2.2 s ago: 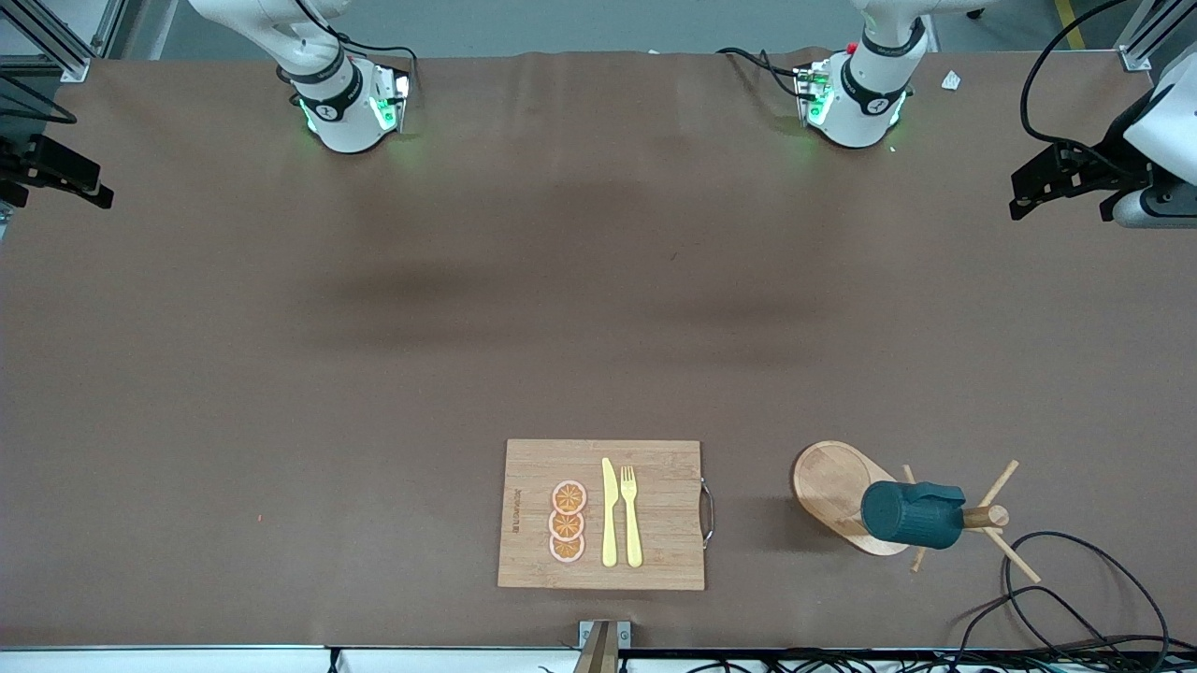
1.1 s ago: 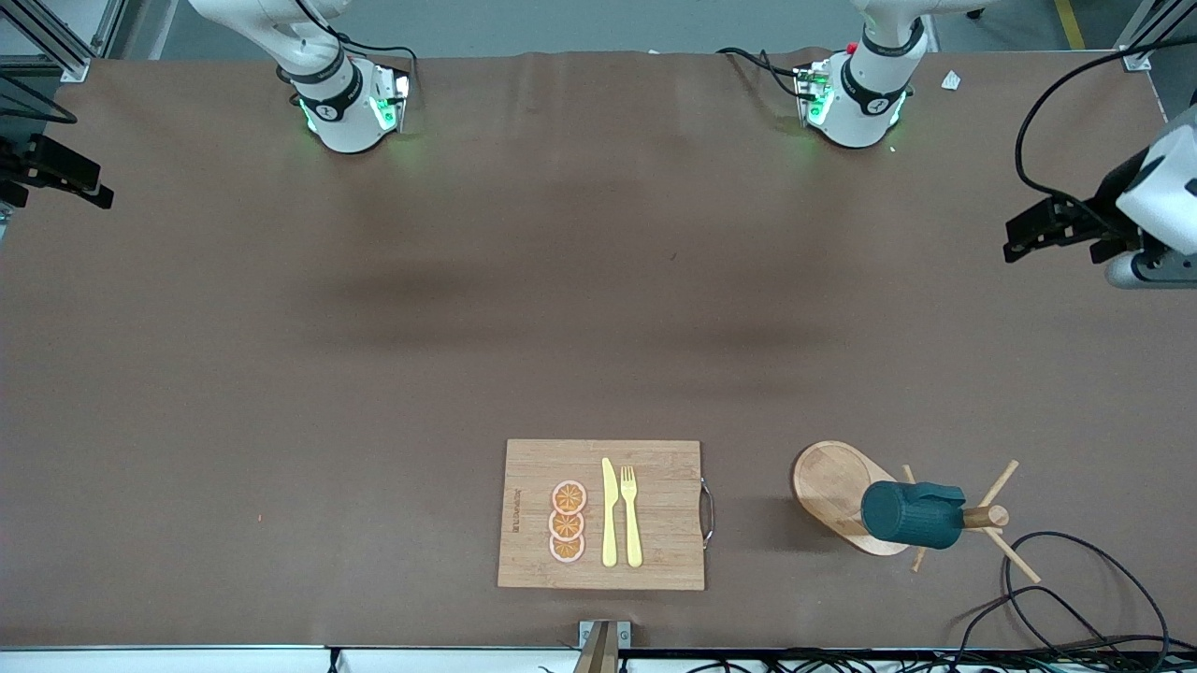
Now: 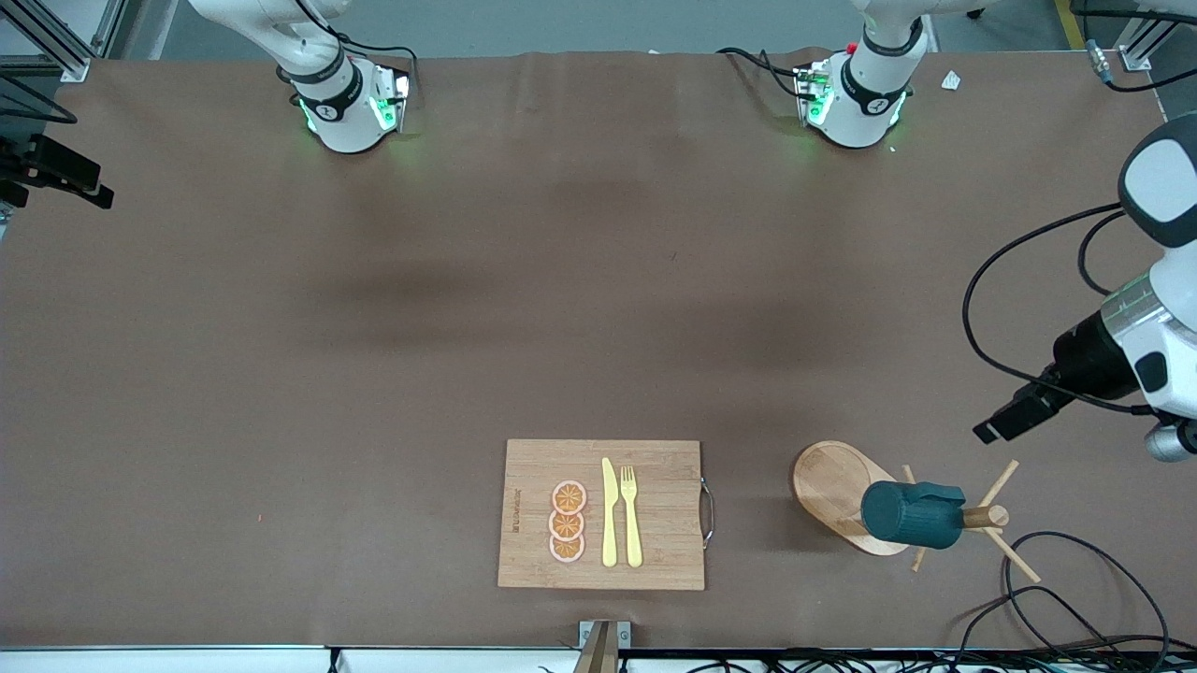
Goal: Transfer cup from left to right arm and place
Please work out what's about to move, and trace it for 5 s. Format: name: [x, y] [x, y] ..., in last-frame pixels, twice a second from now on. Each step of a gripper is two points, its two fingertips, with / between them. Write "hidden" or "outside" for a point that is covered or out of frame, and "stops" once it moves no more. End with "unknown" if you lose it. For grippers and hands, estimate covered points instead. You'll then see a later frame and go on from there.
dark teal cup: [911, 514] [911, 514] [911, 514] [911, 514] [911, 514] [909, 514] [907, 513] [905, 512] [890, 497] [825, 461] [733, 425]
robot's left gripper: [981, 434]/[1022, 400] [974, 497]/[977, 442] [961, 522]/[943, 459] [949, 531]/[927, 468] [927, 539]/[907, 479] [921, 541]/[901, 482] [914, 540]/[897, 488] [917, 544]/[898, 491] [903, 530]/[886, 475] [841, 492]/[841, 440] [697, 428]/[729, 392]

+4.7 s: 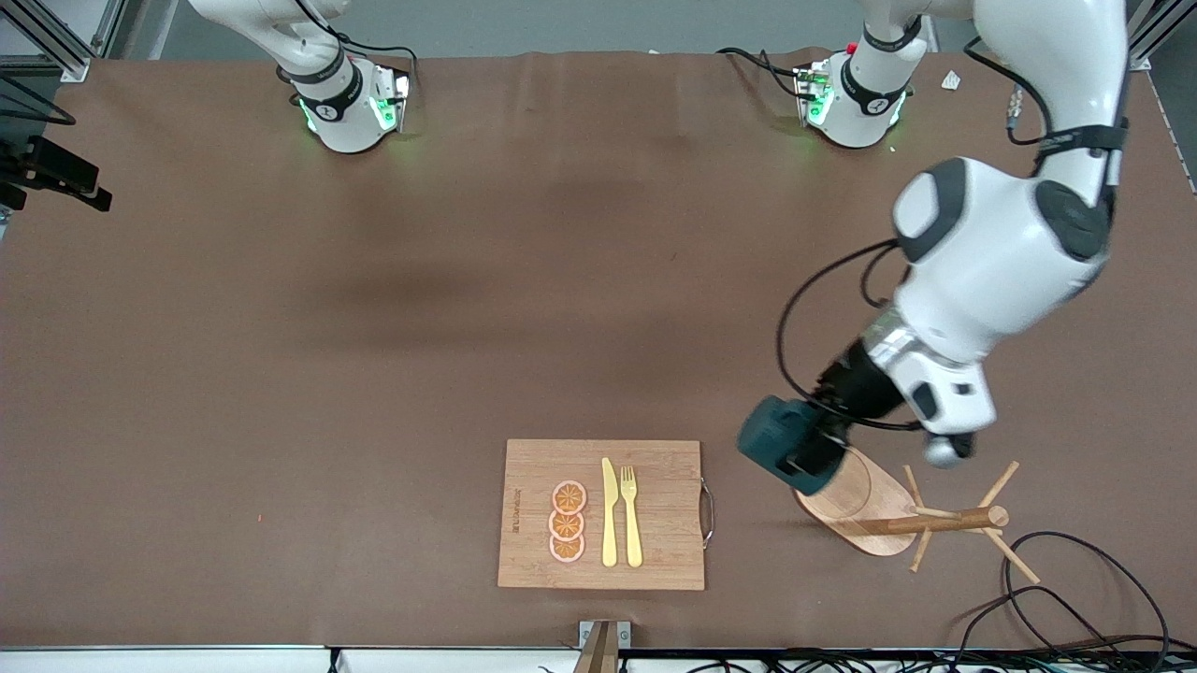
dark teal cup: [787, 443] [698, 413] [623, 388] [586, 370] [572, 355] stops
robot's left gripper: [782, 467]/[796, 422] [656, 410]/[696, 380] [594, 391]/[641, 372] [549, 365]/[597, 353] [542, 353]/[586, 344] [546, 357]/[588, 351] [545, 354]/[593, 348] [544, 325]/[591, 314] [542, 292]/[589, 276] [563, 265]/[607, 239] [639, 259]/[684, 218]
robot's right gripper: [26, 202]/[106, 204] [32, 206]/[111, 206] [24, 206]/[104, 205] [24, 205]/[104, 205] [22, 206]/[102, 205] [36, 219]/[114, 218] [62, 243]/[135, 243] [121, 291]/[191, 288] [223, 325]/[284, 323] [315, 335]/[371, 334] [398, 339]/[452, 337]

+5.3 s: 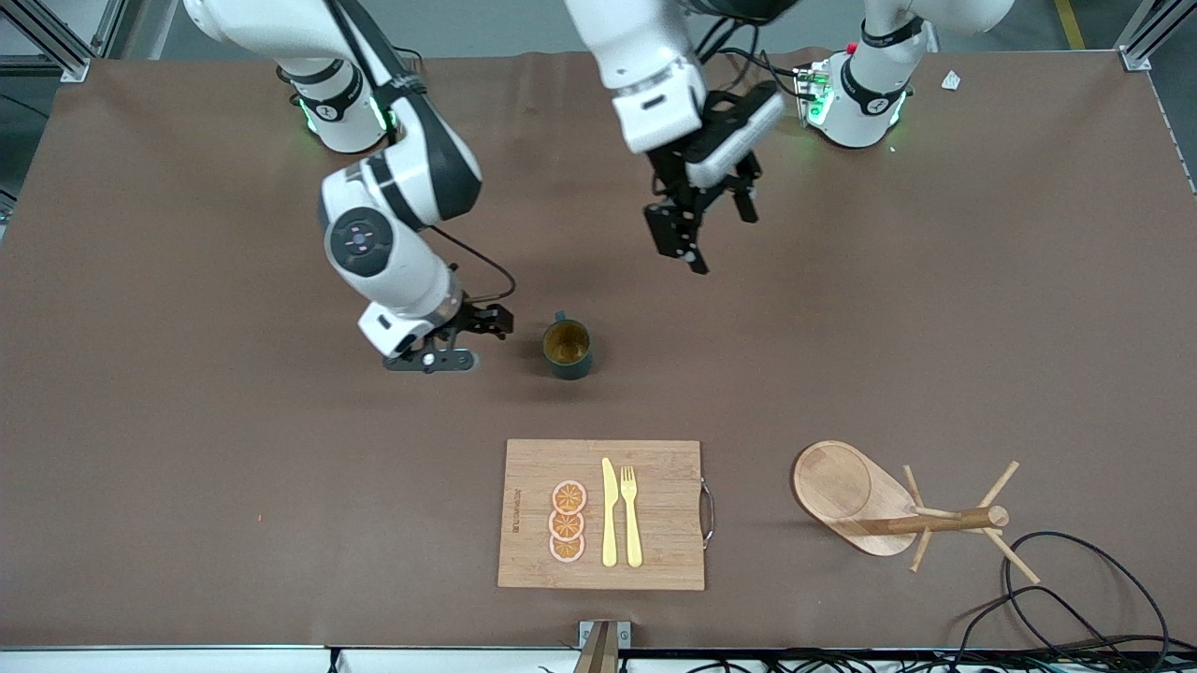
dark teal cup: [569, 348] [569, 348] [569, 348] [557, 350] [490, 358] [369, 362] [254, 359] [257, 356] [264, 352] stops
robot's left gripper: [700, 270]/[746, 223] [824, 283]/[875, 231] [908, 296]/[975, 254] [987, 298]/[1060, 269] [1023, 276]/[1109, 263] [1035, 247]/[1118, 246] [1009, 247]/[1093, 243] stops
robot's right gripper: [446, 336]/[499, 334] [499, 340]/[549, 341] [524, 347]/[561, 347] [543, 352]/[545, 352] [471, 370]/[473, 368] [344, 381]/[345, 379] [235, 381]/[236, 379] [247, 374]/[248, 372] [248, 370]/[252, 363] [231, 377]/[254, 337] [184, 351]/[225, 309]

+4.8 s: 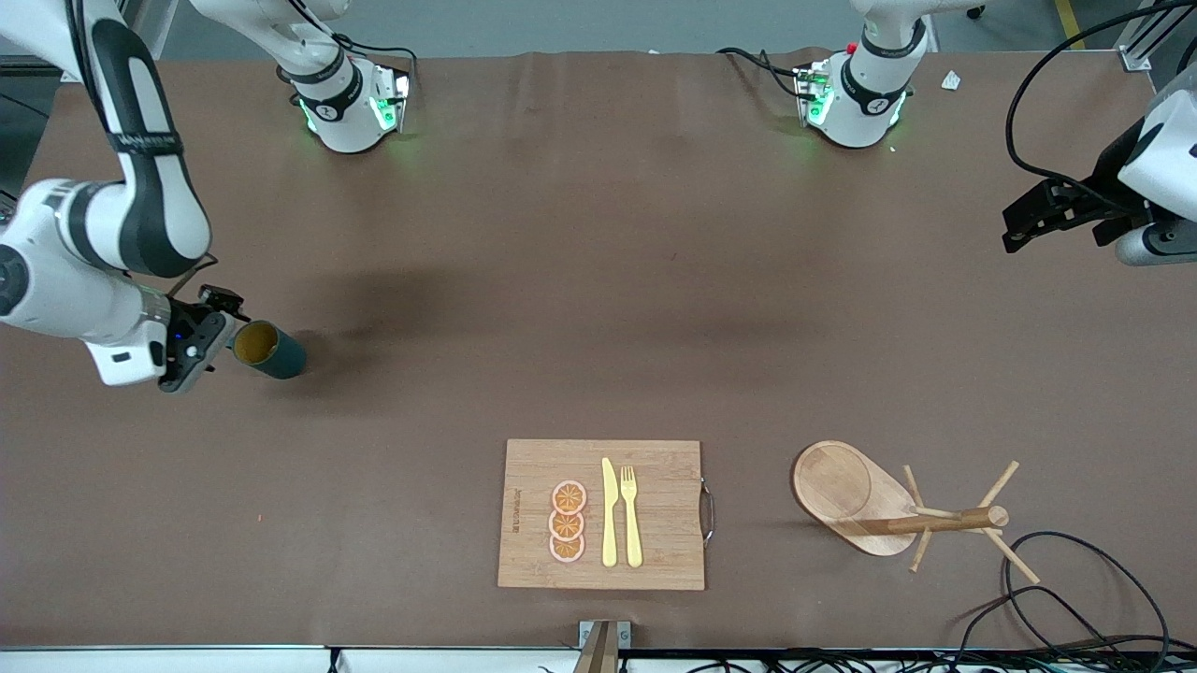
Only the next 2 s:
robot's right gripper: [209, 366]/[242, 320] [153, 339]/[201, 299] [99, 313]/[161, 289] [13, 280]/[94, 266] [44, 251]/[122, 249]

